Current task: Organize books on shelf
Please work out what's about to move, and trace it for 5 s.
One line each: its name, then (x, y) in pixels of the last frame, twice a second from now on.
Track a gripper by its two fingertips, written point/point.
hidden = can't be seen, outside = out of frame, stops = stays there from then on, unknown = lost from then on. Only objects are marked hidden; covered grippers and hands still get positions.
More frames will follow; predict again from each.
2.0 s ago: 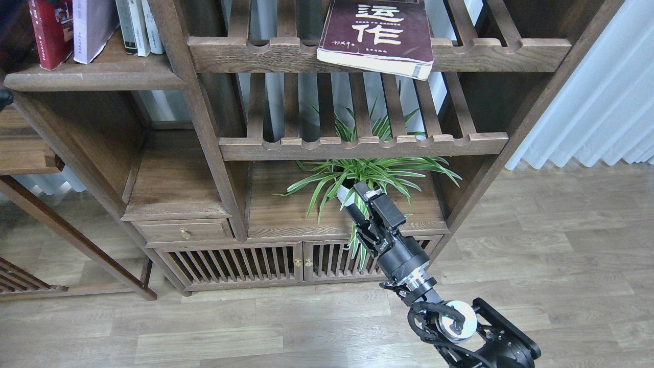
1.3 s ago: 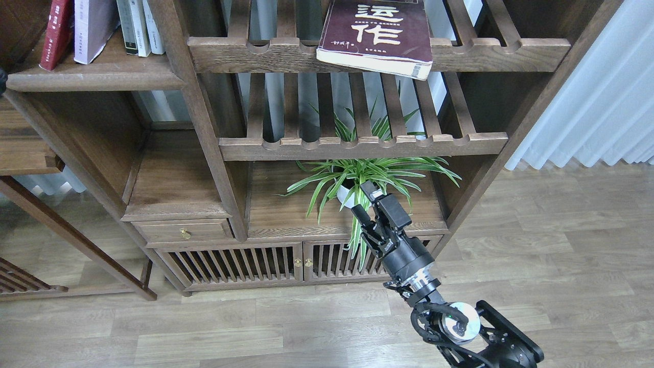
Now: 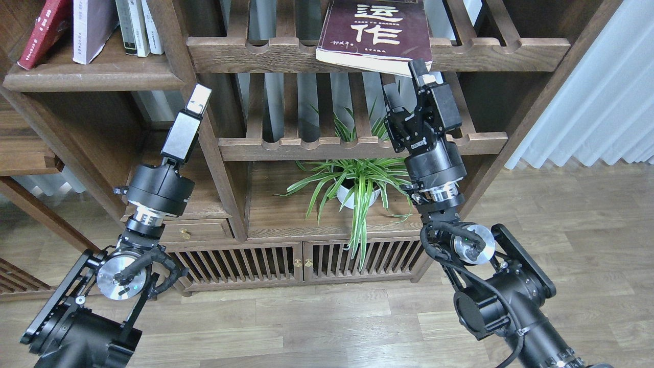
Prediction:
maroon book with white characters: (374, 31) (374, 30) (373, 29) (377, 23) (389, 16) (390, 44) (385, 67) (353, 78) (330, 82) (324, 79) (317, 81)
robot's left gripper: (183, 78)/(234, 104) (184, 75)/(235, 101) (185, 76)/(236, 102) (185, 76)/(236, 102) (181, 77)/(232, 102) (197, 80)/(247, 104) (238, 71)/(284, 99) (226, 45)/(267, 74) (244, 44)/(279, 75) (262, 54)/(292, 87) (279, 61)/(301, 87)
robot's right gripper: (418, 66)/(372, 78) (406, 53)/(361, 66) (404, 34)/(369, 46) (399, 29)/(389, 32) (405, 30)/(404, 30) (411, 67)/(410, 67) (400, 85)/(399, 86) (369, 97)/(368, 98) (348, 96)/(347, 97) (340, 101)/(339, 101) (334, 103)/(333, 104)

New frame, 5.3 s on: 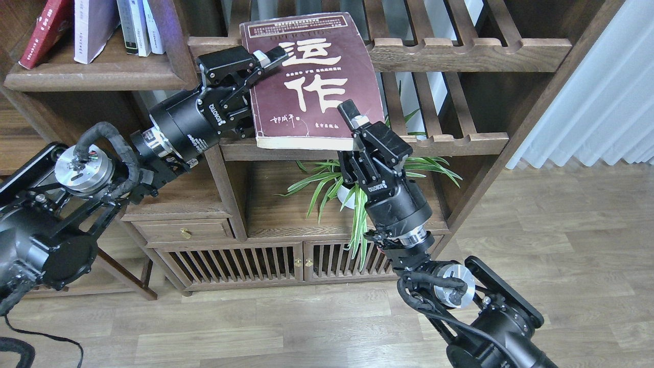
maroon book with white characters: (312, 82) (311, 67) (311, 61) (313, 59) (302, 67) (275, 50) (223, 18) (139, 2) hidden hidden (18, 6)
robot's left gripper: (292, 61)/(303, 74) (297, 52)/(300, 55) (290, 47)/(293, 51) (287, 44)/(290, 47) (297, 61)/(299, 64) (246, 25)/(247, 26) outside outside outside outside outside
robot's right gripper: (335, 103)/(333, 104) (335, 104)/(331, 106) (357, 99)/(324, 113) (426, 84)/(389, 88) (429, 95)/(392, 99) (424, 111)/(387, 116) (416, 116)/(380, 123) (407, 121)/(371, 129) (396, 126)/(361, 136) stops

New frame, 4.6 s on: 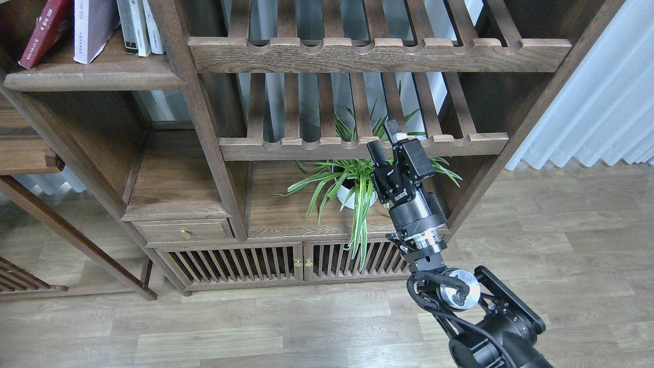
maroon book with white characters: hidden (18, 6) (12, 2) (3, 1) hidden hidden hidden (12, 12) (14, 15) (15, 19) (16, 25)

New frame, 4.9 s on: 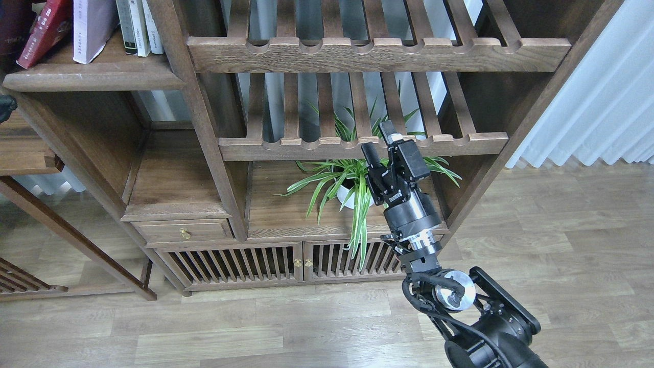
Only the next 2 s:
robot's left gripper: outside outside outside (97, 29)/(159, 54) (228, 101)/(274, 127)
robot's right gripper: (390, 128)/(353, 138) (390, 128)/(353, 138) (392, 122)/(355, 132) (388, 106)/(349, 117) (381, 106)/(341, 119)

